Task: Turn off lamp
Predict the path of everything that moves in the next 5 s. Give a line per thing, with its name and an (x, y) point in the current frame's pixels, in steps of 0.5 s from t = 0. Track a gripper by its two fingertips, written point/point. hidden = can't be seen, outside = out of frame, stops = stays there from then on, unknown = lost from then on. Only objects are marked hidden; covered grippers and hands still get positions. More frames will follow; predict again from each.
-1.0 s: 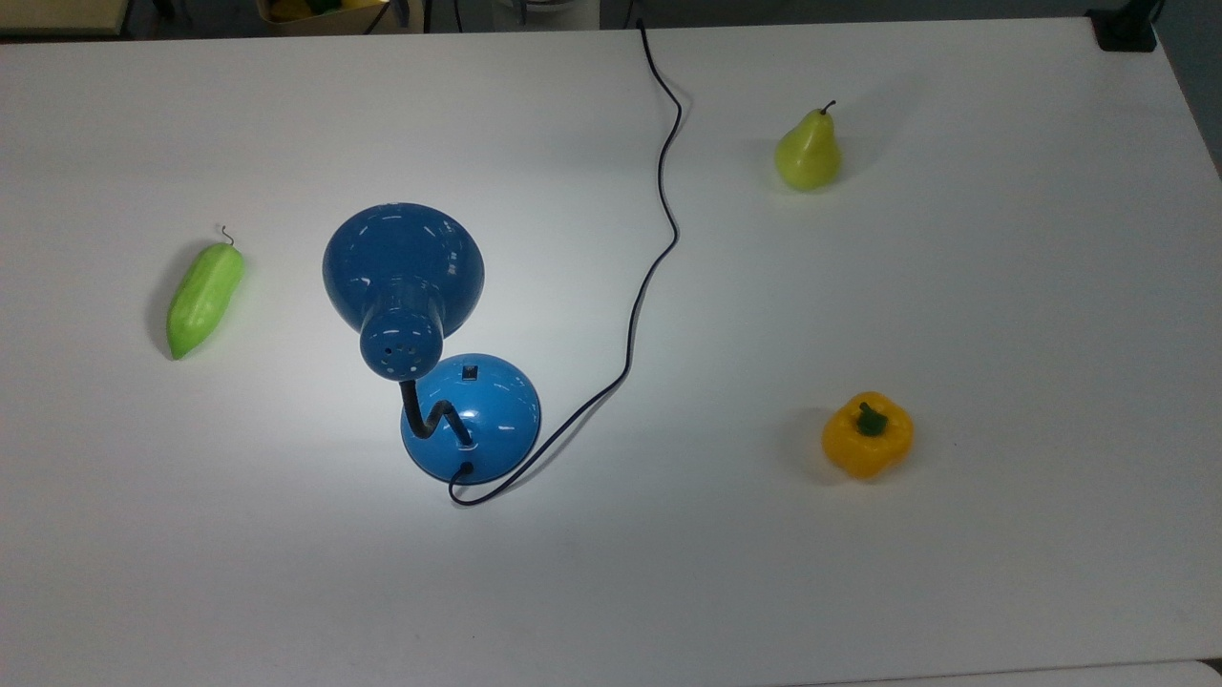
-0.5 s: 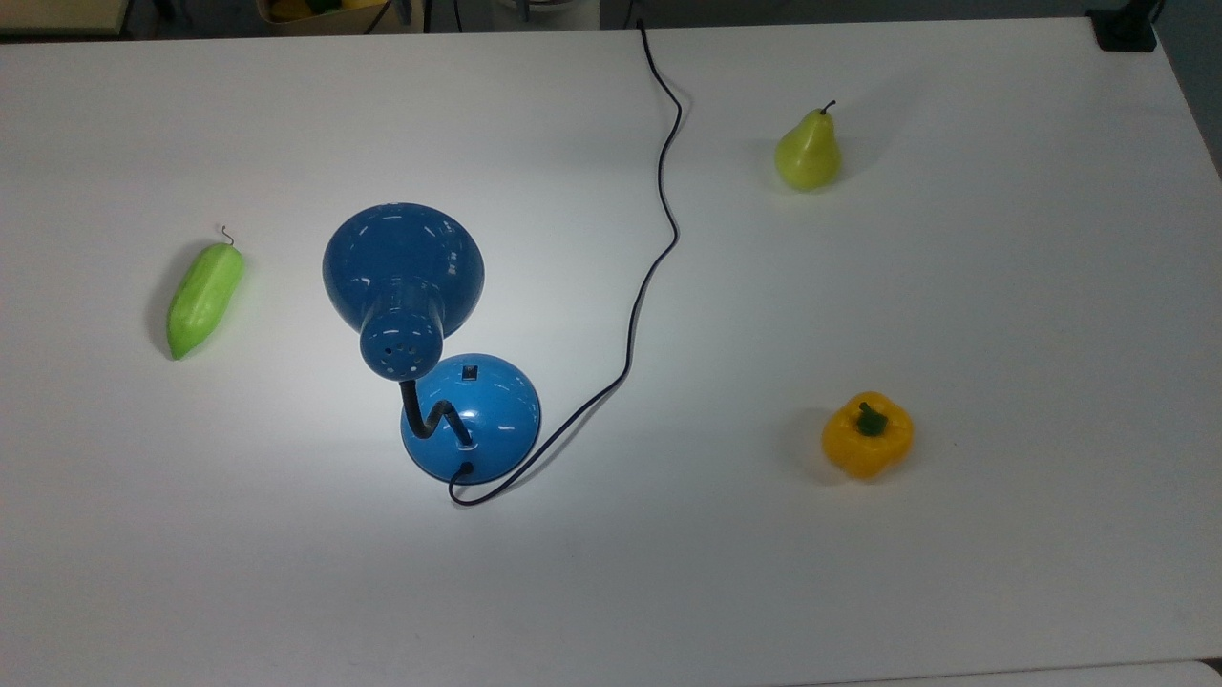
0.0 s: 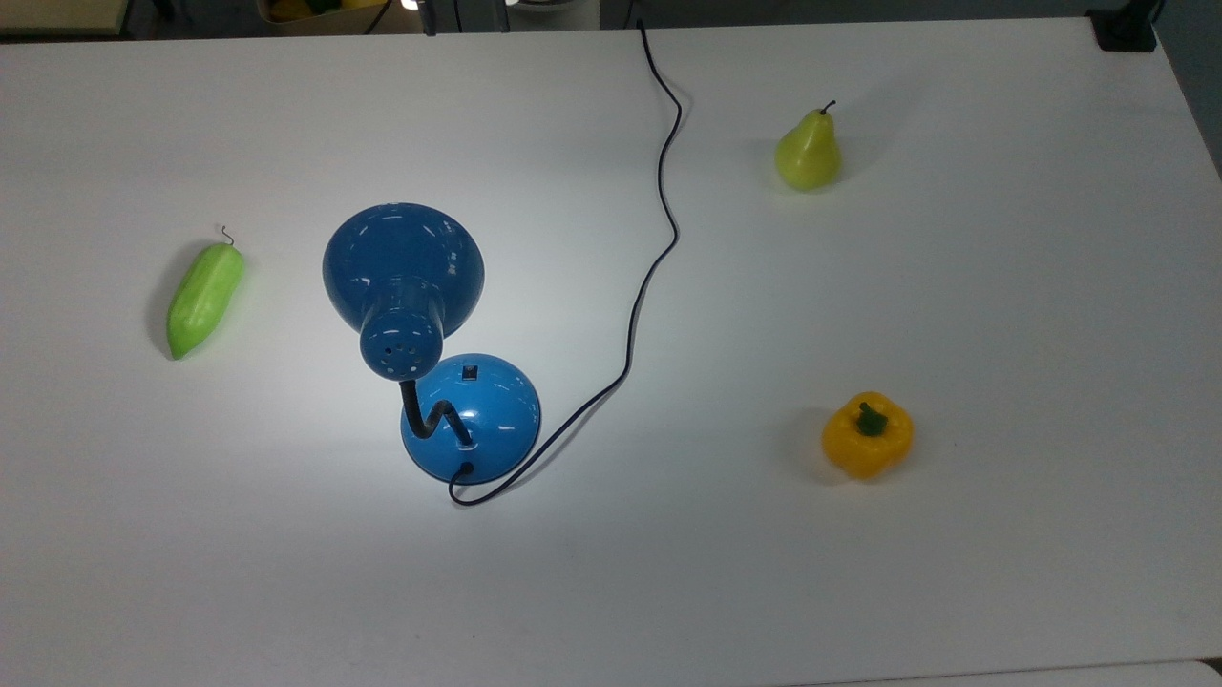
black robot gripper: (431, 34)/(506, 31) (459, 38)/(480, 36) (469, 43)/(478, 43) (471, 59)/(481, 58) (477, 112)/(487, 110) (474, 183)/(484, 183) (467, 256)/(476, 256) (458, 316)/(467, 316) (450, 350)/(459, 350) (452, 357)/(462, 357) (456, 362)/(466, 362)

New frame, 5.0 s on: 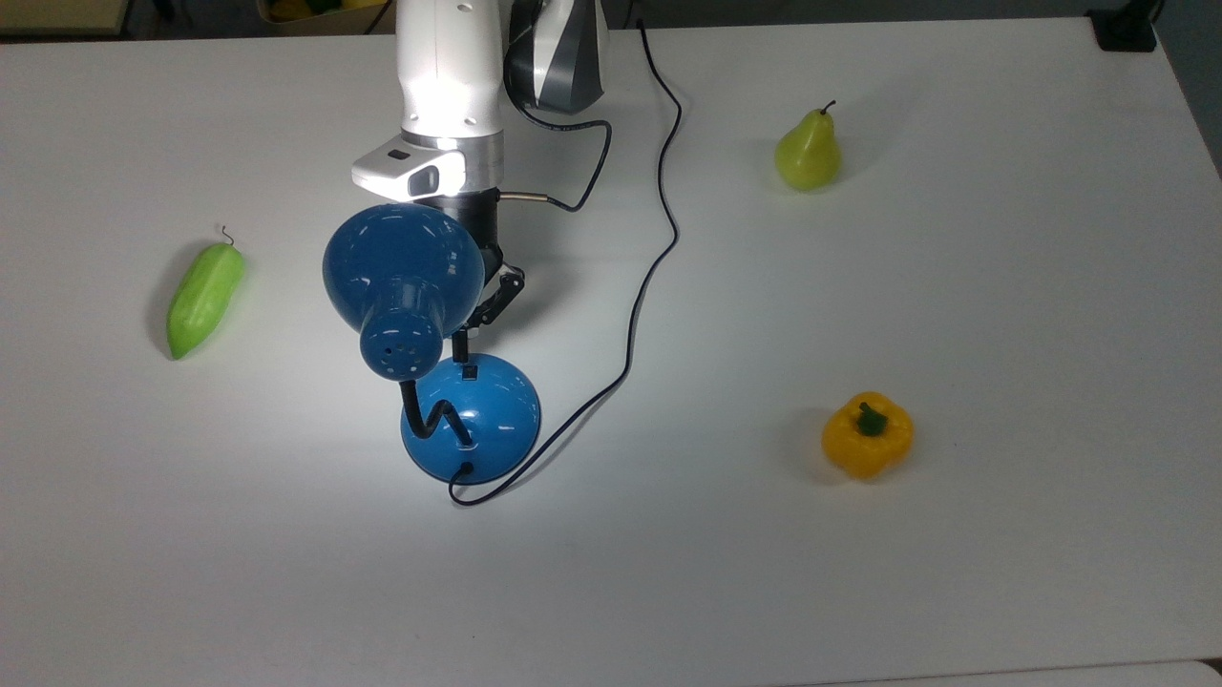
black robot gripper: (456, 363)/(466, 363) (455, 370)/(465, 370) (457, 373)/(467, 373) (460, 375)/(470, 375) (465, 378)/(475, 378) (467, 378)/(477, 378) (466, 373)/(476, 373) (466, 310)/(487, 309) (445, 180)/(524, 180) (421, 49)/(528, 61) (419, 38)/(533, 43)

